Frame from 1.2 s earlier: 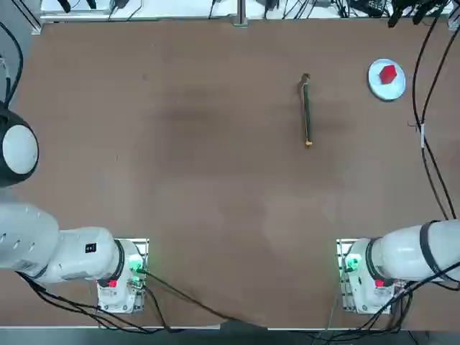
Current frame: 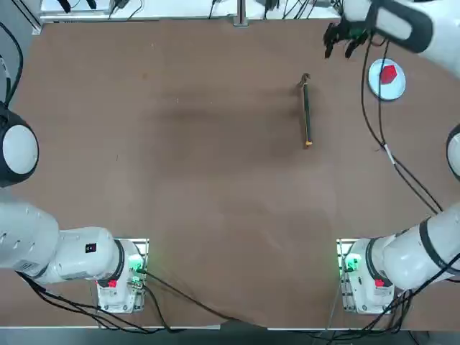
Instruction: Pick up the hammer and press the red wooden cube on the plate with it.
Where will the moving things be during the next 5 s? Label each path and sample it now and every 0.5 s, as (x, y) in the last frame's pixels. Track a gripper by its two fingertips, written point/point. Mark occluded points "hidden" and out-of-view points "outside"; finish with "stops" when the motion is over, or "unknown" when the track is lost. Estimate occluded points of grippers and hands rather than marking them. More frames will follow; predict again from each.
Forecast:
green-handled hammer: (307, 109) (307, 109) (307, 109) (307, 109) (307, 109) (308, 106) (326, 85) (381, 58) (409, 67) (401, 84) (405, 79)
right gripper: (326, 57)/(347, 57) (313, 78)/(331, 80) (305, 87)/(323, 89) (301, 91)/(315, 93) (301, 95)/(310, 96) (303, 94)/(309, 95) (322, 75)/(328, 76) (373, 47)/(379, 48) (398, 58)/(405, 60) (394, 75)/(399, 77) (396, 70)/(403, 71)

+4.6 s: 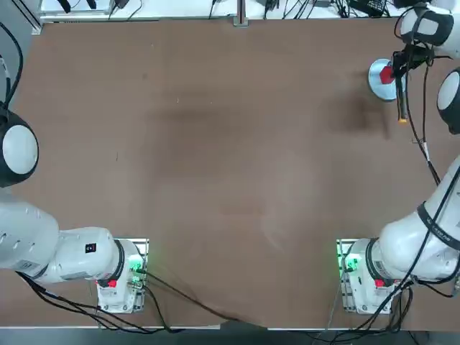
green-handled hammer: (400, 86) (407, 76) (400, 90) (404, 82) (403, 85) (397, 80) (372, 66) (352, 80) (333, 94) (313, 108) (313, 108)
right gripper: (393, 77)/(399, 78) (397, 68)/(404, 69) (392, 81)/(399, 83) (396, 74)/(403, 75) (395, 76)/(402, 78) (392, 71)/(398, 73) (362, 55)/(369, 56) (344, 69)/(351, 70) (326, 83)/(332, 84) (308, 96)/(314, 98) (323, 68)/(334, 71)

